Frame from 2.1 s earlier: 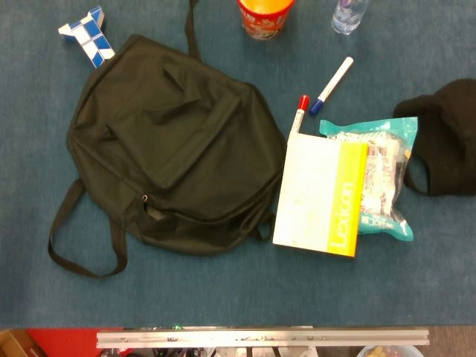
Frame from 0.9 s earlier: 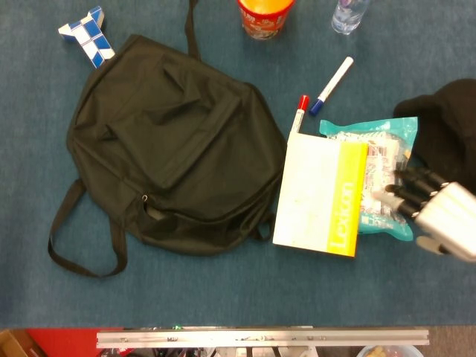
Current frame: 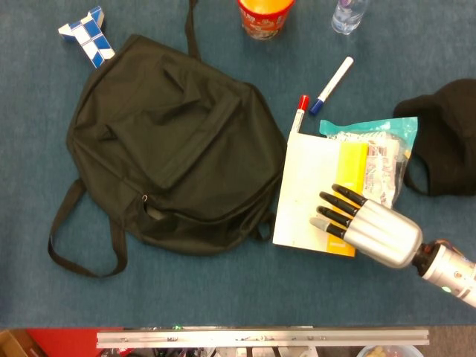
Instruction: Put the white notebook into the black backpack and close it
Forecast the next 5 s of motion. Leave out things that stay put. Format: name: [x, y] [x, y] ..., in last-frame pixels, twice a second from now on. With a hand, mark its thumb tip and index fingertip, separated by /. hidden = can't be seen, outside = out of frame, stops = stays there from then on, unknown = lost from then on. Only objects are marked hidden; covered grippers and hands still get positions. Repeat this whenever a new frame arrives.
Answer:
white and yellow notebook: [321, 195] [318, 191] [312, 176] [340, 140] [370, 97] [411, 65] [430, 60] [437, 60] [444, 60] [446, 61] [437, 75]
blue-capped marker: [332, 86] [332, 86] [332, 86] [341, 81] stops
left robot hand: outside outside outside [0, 208]/[5, 158] [48, 213]/[69, 165] [115, 225]/[148, 185] [156, 228]/[197, 184] [183, 234]/[227, 185] [207, 229]/[246, 178] [218, 207]/[239, 175] [217, 181]/[219, 171]
right robot hand: [342, 237]/[311, 220] [329, 219]/[306, 212] [324, 202]/[312, 200] [339, 158]/[329, 154] [370, 117]/[360, 113] [416, 86]/[407, 80] [433, 79]/[424, 73] [443, 78]/[434, 73] [451, 78]/[443, 73] [454, 79]/[446, 74] [445, 95]/[437, 90]

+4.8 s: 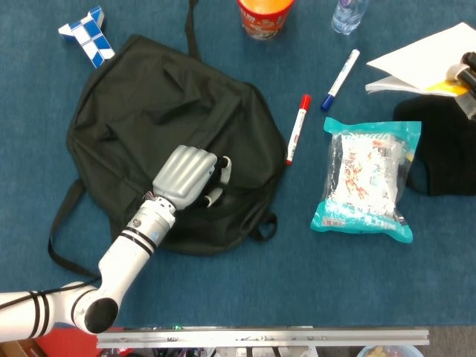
white and yellow notebook: [447, 61] [421, 96] [380, 138] [325, 146] [288, 151] [266, 152] [245, 155] [228, 166] [224, 168] [235, 167] [243, 163]
left robot hand: [220, 190]/[225, 181] [211, 166]/[211, 157] [201, 141]/[195, 133] [196, 135]/[189, 126] [191, 128]/[183, 119] [186, 125]/[178, 116] [183, 124]/[175, 116] [178, 123]/[169, 115] [173, 122]/[163, 114] [171, 124]/[162, 116] [167, 125]/[158, 117]
right robot hand: [456, 80]/[448, 74] [429, 119]/[420, 114] [385, 163]/[376, 158] [326, 173]/[317, 170] [287, 182]/[278, 180] [263, 185]/[254, 185] [246, 190]/[237, 190] [232, 198]/[223, 198] [227, 192]/[218, 192] [240, 181]/[231, 181] [256, 173]/[247, 170]

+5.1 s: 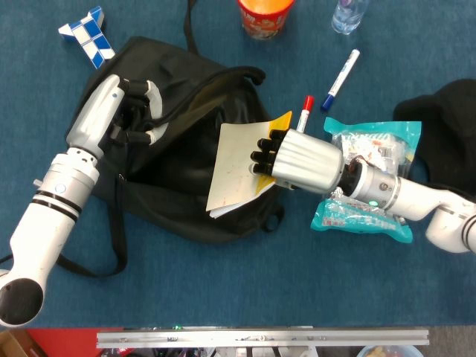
white and yellow notebook: [245, 162] [249, 154] [224, 157] [203, 158] [196, 149] [192, 143] [190, 141] [196, 143] [204, 147] [201, 141] [202, 149]
left robot hand: [166, 125]/[157, 117] [164, 123]/[154, 116] [162, 123]/[152, 115] [160, 123]/[149, 116] [157, 126]/[147, 118] [155, 127]/[143, 120] [154, 128]/[141, 121] [151, 128]/[138, 120] [150, 130]/[137, 122] [147, 128]/[134, 121] [145, 128]/[132, 121]
right robot hand: [259, 171]/[250, 168] [258, 158]/[249, 154] [237, 163]/[228, 160] [219, 166]/[210, 164] [211, 152]/[202, 150] [206, 146]/[198, 142] [201, 142]/[192, 138] [203, 146]/[195, 142] [210, 155]/[202, 152] [209, 162]/[176, 139] [247, 165]/[197, 133]

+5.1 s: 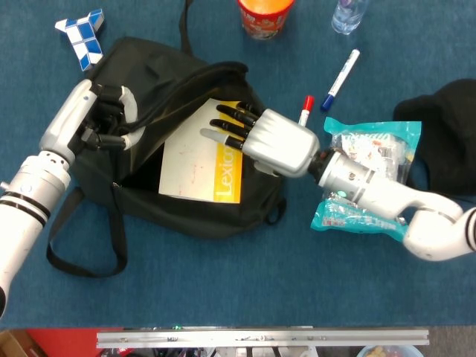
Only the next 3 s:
left robot hand: [144, 128]/[132, 120] [150, 149]/[140, 141] [162, 188]/[160, 179] [174, 209]/[180, 176] [167, 187]/[177, 109] [95, 162]/[95, 90] [29, 157]/[25, 98]
right robot hand: [255, 165]/[201, 132] [318, 162]/[261, 113] [394, 144]/[345, 83] [431, 134]/[394, 63] [453, 134]/[425, 62] [475, 134]/[459, 63] outside

